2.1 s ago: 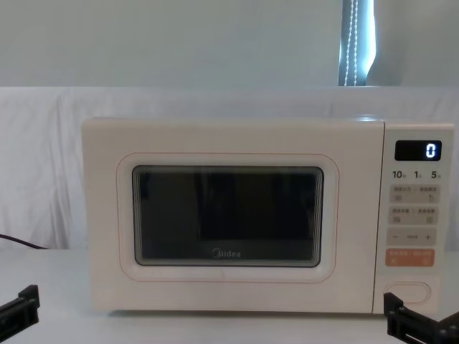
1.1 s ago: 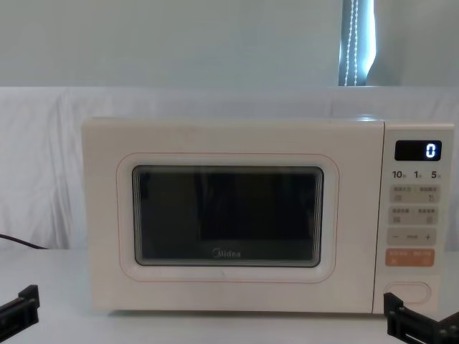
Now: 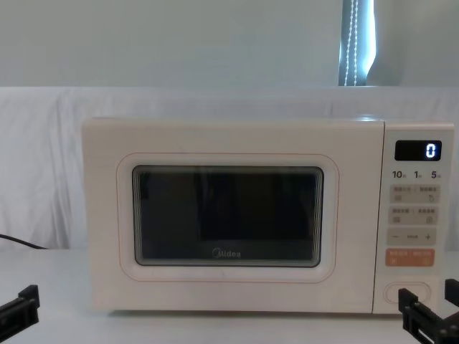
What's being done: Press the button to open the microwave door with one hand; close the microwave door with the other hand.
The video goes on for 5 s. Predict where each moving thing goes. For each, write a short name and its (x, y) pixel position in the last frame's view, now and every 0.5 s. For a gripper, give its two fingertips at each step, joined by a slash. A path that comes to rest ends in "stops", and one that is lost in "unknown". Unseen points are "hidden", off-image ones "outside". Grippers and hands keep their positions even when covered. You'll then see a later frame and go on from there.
right gripper: (405, 297)/(450, 287) (410, 294)/(440, 288) (411, 291)/(431, 287) (411, 289)/(422, 287) (399, 292)/(408, 290) (394, 296)/(401, 294) (403, 297)/(411, 296) (413, 295)/(420, 293) (410, 298)/(418, 296) (409, 295)/(416, 294) (408, 294)/(416, 294)

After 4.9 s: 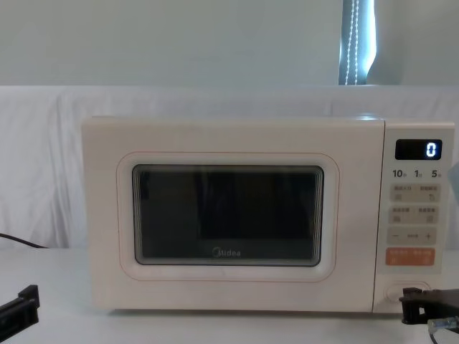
microwave door with window: (232, 215) (232, 215) (232, 215) (232, 215) (232, 215) (232, 215) (232, 215) (227, 222) (204, 235) (148, 236) (146, 237)
right gripper: (407, 295)/(415, 294) (409, 293)/(417, 292) (409, 292)/(417, 291) (407, 291)/(415, 290) (412, 290)/(420, 289) (410, 289)/(418, 288) (406, 290)/(414, 289) (403, 290)/(411, 290) (403, 290)/(410, 289) (406, 287)/(414, 286) (416, 285)/(424, 285)

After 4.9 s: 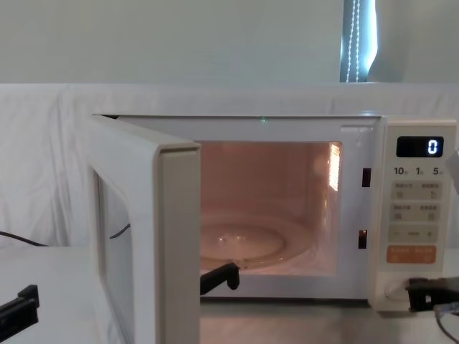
right gripper: (413, 286)/(421, 285) (427, 283)/(435, 282) (437, 290)/(445, 289) (445, 289)/(452, 288) (455, 301)/(458, 298) (452, 303)/(458, 299) (440, 303)/(458, 298) (429, 304)/(458, 298) (425, 304)/(458, 297) stops

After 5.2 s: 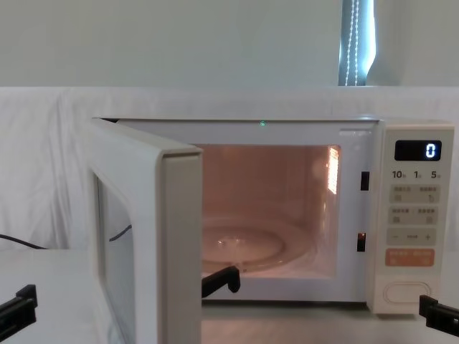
microwave door with window: (147, 239) (147, 239) (147, 239) (147, 239) (147, 239) (147, 239) (147, 239) (149, 239) (151, 239) (154, 239) (174, 238)
left gripper: (30, 293)/(0, 290) (14, 292)/(0, 290) outside outside outside (0, 212)/(0, 210) (21, 207)/(19, 204) (54, 200)/(51, 197) (85, 194)/(82, 191) (116, 189)/(114, 186) (135, 169)/(133, 167)

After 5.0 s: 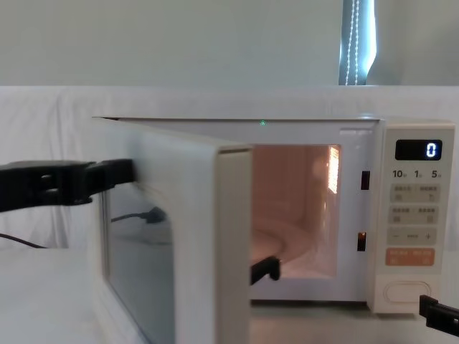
microwave door with window: (171, 238) (204, 236) (224, 234) (234, 231) (240, 228) (241, 225) (239, 222) (237, 218) (235, 215) stops
left gripper: (133, 171)/(130, 168) (170, 159)/(166, 157) (197, 155)/(193, 153) (216, 154)/(210, 151) (231, 155)/(223, 153) (245, 154)/(236, 152) (255, 152)/(246, 150) (260, 147)/(251, 145) (264, 143)/(256, 141) (267, 142)/(259, 140) (258, 140)/(250, 138)

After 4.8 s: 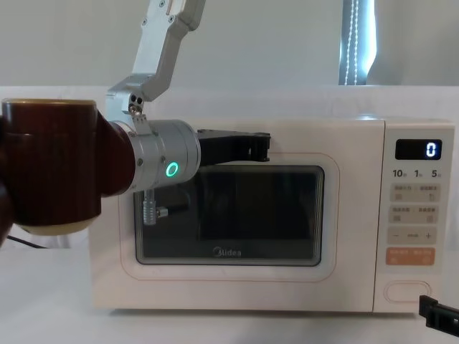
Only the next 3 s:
left gripper: (268, 141)/(260, 140) (240, 136)/(232, 135) (212, 132)/(204, 130) (151, 143)/(142, 141) (73, 189)/(63, 187) (27, 247)/(18, 246) (20, 258)/(11, 256)

